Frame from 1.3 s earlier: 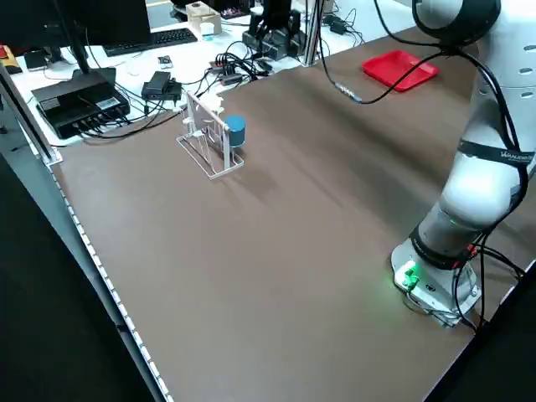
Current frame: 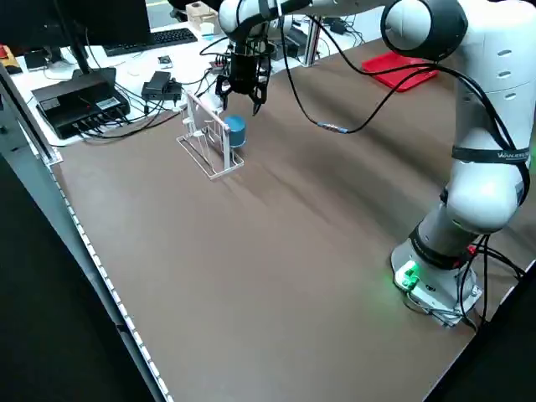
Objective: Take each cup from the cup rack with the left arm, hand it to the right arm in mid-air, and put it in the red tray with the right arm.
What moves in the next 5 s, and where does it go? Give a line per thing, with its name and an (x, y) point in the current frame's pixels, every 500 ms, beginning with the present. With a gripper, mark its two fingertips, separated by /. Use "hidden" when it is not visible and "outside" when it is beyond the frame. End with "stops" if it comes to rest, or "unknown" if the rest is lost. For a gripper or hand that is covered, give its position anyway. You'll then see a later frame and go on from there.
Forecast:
blue cup: (234, 131) (234, 131) (234, 131) (234, 130) (234, 129) (234, 128) (238, 113) (246, 90) (275, 72) (315, 55) (349, 41)
robot's left gripper: (253, 115)/(225, 110) (251, 121)/(223, 115) (251, 126)/(224, 121) (248, 131)/(221, 124) (246, 134)/(220, 127) (243, 135)/(222, 130) (241, 121)/(220, 114) (250, 97)/(228, 88) (282, 77)/(260, 72) (331, 56)/(309, 61) (359, 34)/(338, 45)

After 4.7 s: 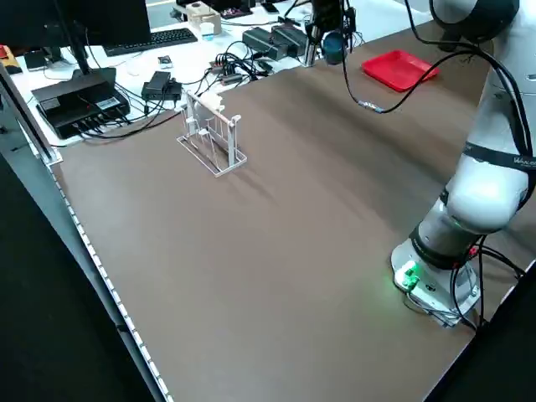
blue cup: (334, 48) (362, 35) hidden hidden hidden hidden hidden hidden hidden (425, 50) hidden
robot's left gripper: (346, 45)/(324, 52) (373, 28)/(353, 42) outside/(393, 19) outside/(411, 1) outside outside outside outside (367, 3)/(347, 27) (323, 45)/(296, 50) (279, 53)/(252, 45)
robot's right gripper: outside outside outside outside outside outside outside outside (425, 22)/(425, 21) (426, 48)/(425, 48) (419, 58)/(419, 58)

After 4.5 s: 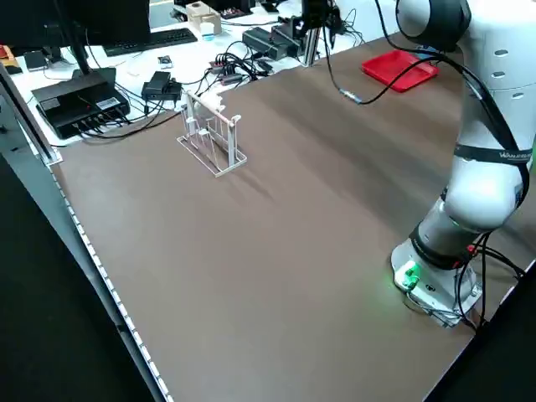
white cup: (209, 105) (209, 105) (209, 105) (209, 105) (209, 105) (209, 105) (208, 104) (208, 103) (210, 99) (214, 88) (248, 71)
robot's left gripper: (326, 44)/(300, 50) (281, 52)/(254, 45) (248, 76)/(224, 63) (227, 93)/(205, 78) (224, 103)/(202, 87) (218, 108)/(196, 92) (218, 111)/(195, 95) (216, 113)/(196, 98) (216, 109)/(199, 96) (224, 94)/(207, 80) (243, 72)/(224, 59)
robot's right gripper: (426, 48)/(425, 48) (420, 57)/(419, 57) (416, 58)/(416, 58) (416, 52)/(410, 54) (426, 39)/(419, 42) (436, 26)/(430, 26) (451, 10)/(444, 8) outside outside outside outside

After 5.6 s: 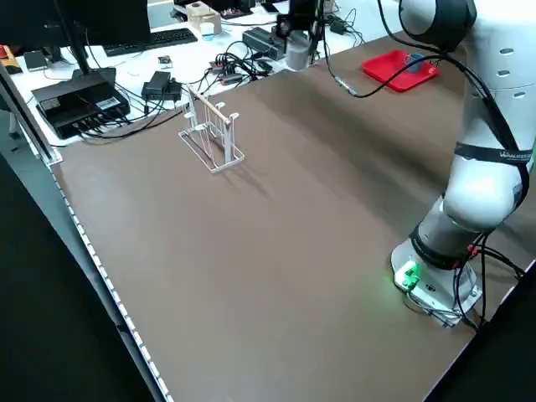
robot's left gripper: (308, 55)/(286, 53) (366, 28)/(345, 38) outside/(392, 12) outside outside outside outside outside outside outside outside

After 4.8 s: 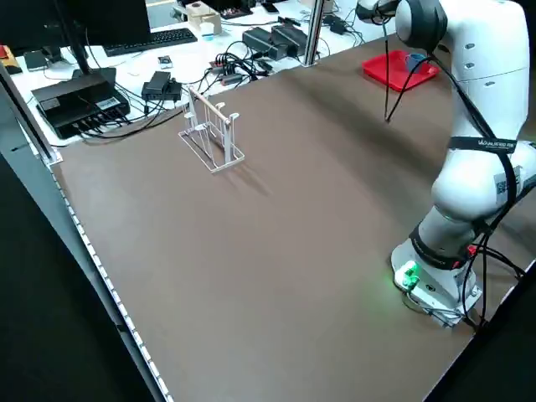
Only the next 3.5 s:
white cup: hidden hidden (403, 44) (400, 52) (398, 60) (396, 65) stops
robot's left gripper: outside outside/(355, 24) (333, 20)/(309, 28) outside/(294, 1) outside/(294, 4) outside/(301, 1) (324, 4)/(300, 11) (323, 4)/(299, 11)
robot's right gripper: outside (415, 6)/(415, 5) (407, 37)/(406, 36) (404, 48)/(403, 48) (397, 61)/(396, 61) (399, 60)/(395, 60) (406, 50)/(396, 50) (437, 11)/(428, 9)

